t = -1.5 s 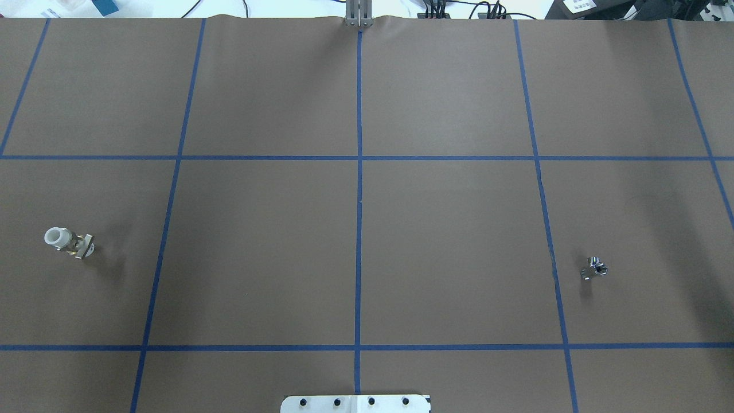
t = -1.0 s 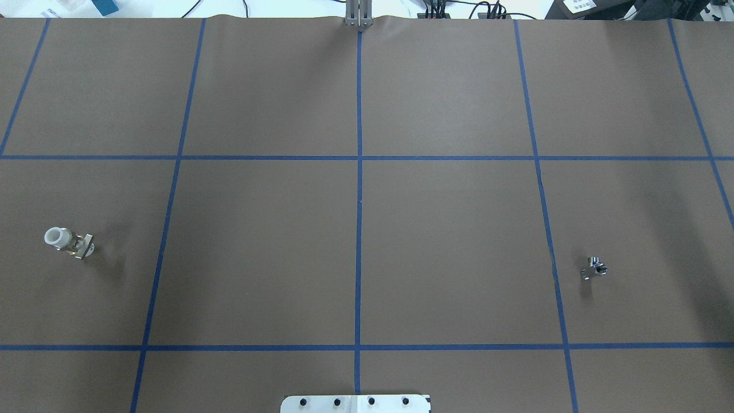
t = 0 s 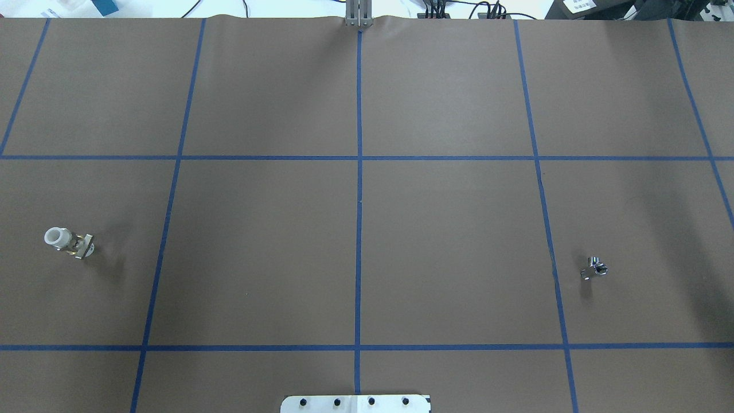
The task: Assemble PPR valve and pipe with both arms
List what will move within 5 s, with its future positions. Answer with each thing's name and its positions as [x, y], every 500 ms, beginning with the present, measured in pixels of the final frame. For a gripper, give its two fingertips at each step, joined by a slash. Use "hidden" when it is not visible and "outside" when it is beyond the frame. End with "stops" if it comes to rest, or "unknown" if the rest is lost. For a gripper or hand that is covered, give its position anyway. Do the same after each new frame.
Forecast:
white and brass PPR valve: [70, 242] [70, 242] [70, 242] [70, 242] [70, 242] [70, 242] [70, 242] [75, 244] [99, 232] [187, 201] [276, 170]
robot's left gripper: outside outside outside/[39, 221] [31, 223]/[74, 231] [42, 231]/[77, 237] [47, 235]/[72, 238] [46, 236]/[70, 240] [53, 241]/[70, 243] [75, 224]/[93, 226] [157, 191]/[175, 190] [265, 163]/[283, 163]

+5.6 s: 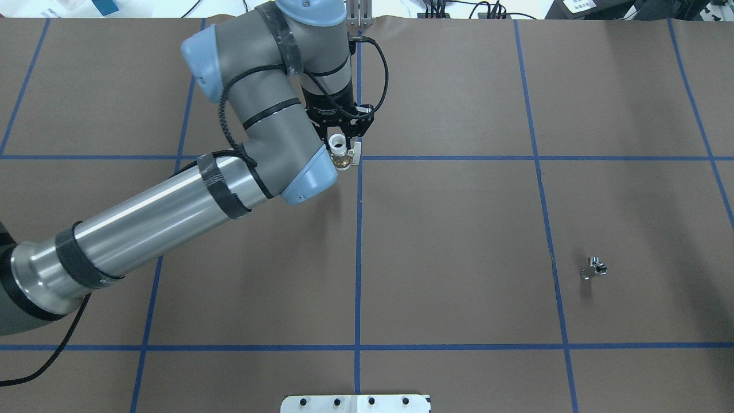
white and brass PPR valve: [342, 153] [362, 150] [363, 152] [362, 155] [361, 158] stops
robot's left gripper: [334, 144]/[351, 144] [349, 143]/[366, 142] [350, 148]/[366, 147] [349, 151]/[366, 150] [349, 153]/[365, 152] [349, 156]/[368, 155] [339, 148]/[382, 147] [301, 153]/[347, 150] [241, 165]/[289, 162] [232, 164]/[281, 160] [228, 163]/[277, 159]
robot's right gripper: outside outside outside outside outside outside outside [676, 187]/[718, 191] [624, 233]/[666, 237] [595, 260]/[638, 264] [586, 266]/[626, 270]

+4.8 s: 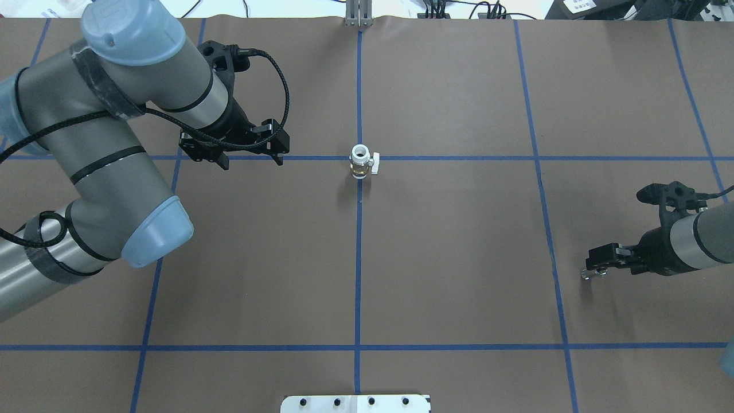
small chrome pipe fitting: [594, 268] [594, 268] [594, 268] [594, 268] [569, 251] [476, 185] [433, 165] [389, 144] [361, 132] [359, 135] [358, 138]
robot's left gripper: [229, 164]/[278, 160] [228, 163]/[277, 160] [227, 163]/[276, 160] [227, 163]/[276, 160] [222, 160]/[271, 157] [178, 172]/[226, 176] [146, 173]/[193, 182] [120, 172]/[166, 183] [111, 167]/[157, 179] stops
robot's right gripper: [588, 265]/[630, 269] [584, 266]/[624, 271] [577, 268]/[613, 272] [586, 269]/[601, 271] [570, 253]/[582, 255] [469, 183]/[482, 187] [396, 146]/[409, 152] [359, 129]/[371, 135] [350, 127]/[361, 133] [351, 134]/[362, 140] [354, 137]/[365, 144]

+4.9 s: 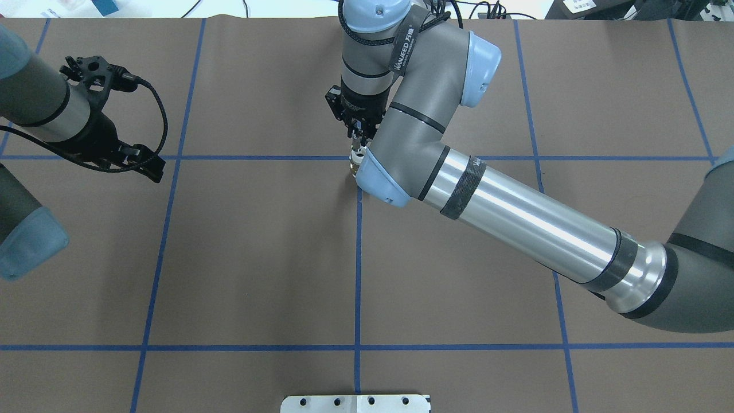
robot's right gripper: [354, 137]/[364, 143] [355, 138]/[366, 145] [356, 140]/[367, 147] [357, 142]/[367, 149] [357, 142]/[368, 149] [357, 144]/[368, 150] [358, 146]/[368, 153] [358, 146]/[369, 152] [358, 146]/[369, 152] [359, 146]/[370, 152] [348, 137]/[379, 155]

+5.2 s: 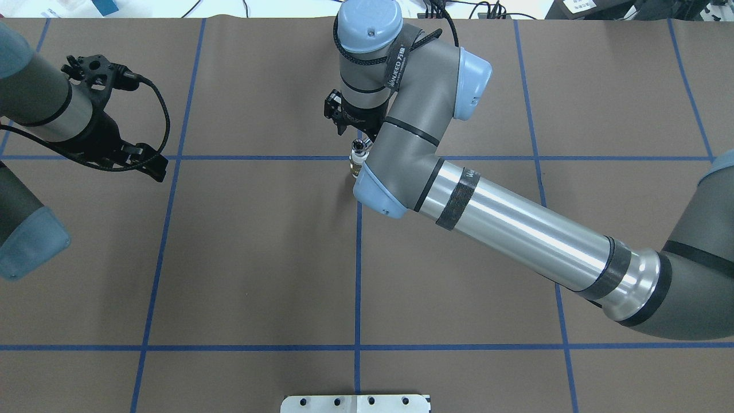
robot's left gripper: [114, 166]/[161, 176] [114, 165]/[161, 176] [89, 168]/[137, 180] outside/[45, 177] outside outside outside outside outside outside outside
robot's right gripper: [345, 135]/[381, 155] [354, 131]/[394, 153] [446, 151]/[490, 168] [560, 155]/[607, 165] [693, 163]/outside outside outside outside outside outside outside

